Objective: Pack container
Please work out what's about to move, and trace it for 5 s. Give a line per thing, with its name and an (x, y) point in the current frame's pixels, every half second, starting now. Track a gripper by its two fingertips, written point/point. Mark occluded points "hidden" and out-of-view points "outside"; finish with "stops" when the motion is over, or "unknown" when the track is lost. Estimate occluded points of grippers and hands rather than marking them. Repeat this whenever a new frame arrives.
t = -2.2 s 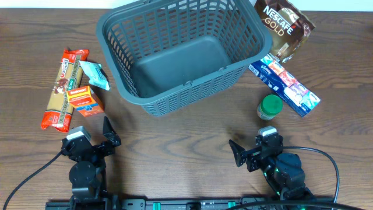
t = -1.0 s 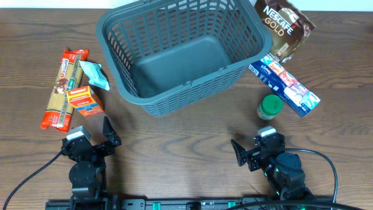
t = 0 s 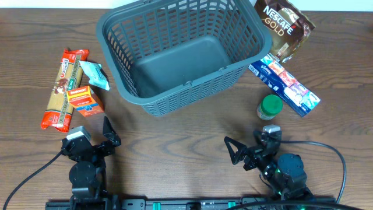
grey plastic basket: (184, 55) (184, 55) (184, 55) (184, 55) (187, 55) (188, 56) (188, 56) (192, 57) (197, 58) stops
robot's right gripper: (228, 138)/(250, 133) (232, 118)/(251, 116) (247, 16)/(247, 16) (240, 41)/(240, 41) (250, 56)/(250, 56) (237, 64)/(237, 64) (240, 62)/(240, 62) (243, 64)/(243, 64) (246, 77)/(246, 77) (315, 58)/(315, 58) (322, 37)/(358, 38)

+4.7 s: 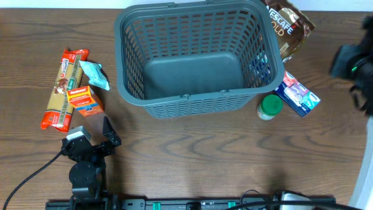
Nescafe Gold coffee pouch: (283, 28) (283, 28) (281, 28) (279, 27) (299, 25) (328, 8) (322, 13) (267, 26) (257, 35) (250, 41) (223, 57)
robot's right gripper: (349, 52)/(351, 52) (315, 29)/(347, 25) (291, 29)/(316, 23) (285, 33)/(286, 33) (299, 29)/(299, 29) outside (352, 1)/(352, 1) (279, 17)/(279, 17) (264, 19)/(264, 19) (253, 36)/(253, 36) (254, 17)/(292, 21)

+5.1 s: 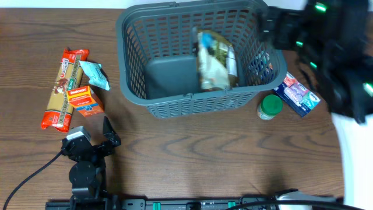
Nescafe Gold coffee pouch: (216, 61) (209, 65) (201, 69) (194, 73) stops
blue Kleenex tissue multipack: (284, 84) (284, 84) (284, 84) (284, 84) (284, 84) (289, 80) (301, 59) (274, 48) (248, 36) (225, 32) (218, 58)
robot's right gripper: (270, 11)/(313, 16) (340, 25)/outside (311, 61)/(346, 65) (287, 84)/(315, 82) (280, 91)/(303, 87) (287, 88)/(297, 88) (318, 57)/(330, 59) (327, 14)/(341, 14) (237, 13)/(247, 11) (219, 34)/(227, 26) (218, 55)/(221, 42)

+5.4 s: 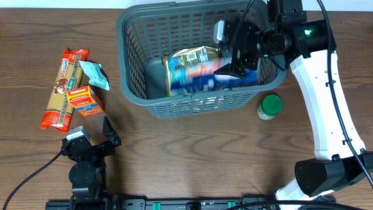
small jar with green lid: (270, 107) (270, 107) (270, 107) (270, 107) (270, 107) (270, 107) (271, 106) (273, 104) (274, 103) (310, 80) (327, 33)
robot's right gripper: (215, 66)/(220, 32) (264, 33)/(303, 10) (316, 52)/(358, 51) (282, 107)/(313, 113) (271, 114)/(298, 121) (262, 111)/(288, 115) (260, 105)/(283, 108) (262, 103)/(276, 104) (263, 101)/(277, 103) (301, 76)/(316, 82) (320, 18)/(341, 20)

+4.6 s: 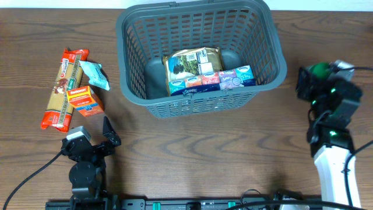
small jar with green lid: (318, 76) (330, 22) (245, 14) (242, 25) (238, 36) (233, 55) (232, 59) stops
robot's left gripper: (76, 123)/(105, 116) (76, 123)/(105, 116) (76, 124)/(105, 116) (76, 123)/(105, 116) (76, 124)/(105, 116) (76, 124)/(105, 116) (76, 124)/(105, 116) (76, 123)/(105, 116) (83, 121)/(112, 117) (84, 124)/(113, 119) (52, 107)/(87, 95)
robot's right gripper: (309, 66)/(326, 72) (304, 13)/(326, 12) (230, 13)/(247, 9) (224, 16)/(241, 14) (230, 17)/(253, 14) (251, 18)/(291, 14) (277, 86)/(318, 84) (279, 94)/(319, 94) stops

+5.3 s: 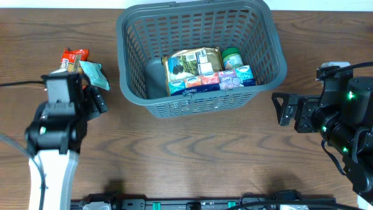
orange Redoxon box: (85, 101) (85, 101) (85, 101) (85, 101) (86, 101) (87, 103) (96, 84) (124, 44) (142, 56) (153, 75) (155, 83)
robot's left gripper: (61, 103)/(93, 91) (66, 97)/(96, 87) (69, 99)/(97, 89) (78, 97)/(104, 88) (78, 96)/(101, 88) (80, 96)/(98, 90) (60, 70)/(80, 63) (85, 26)/(113, 31) (139, 47)/(157, 61) (138, 45)/(161, 70) outside/(52, 38)

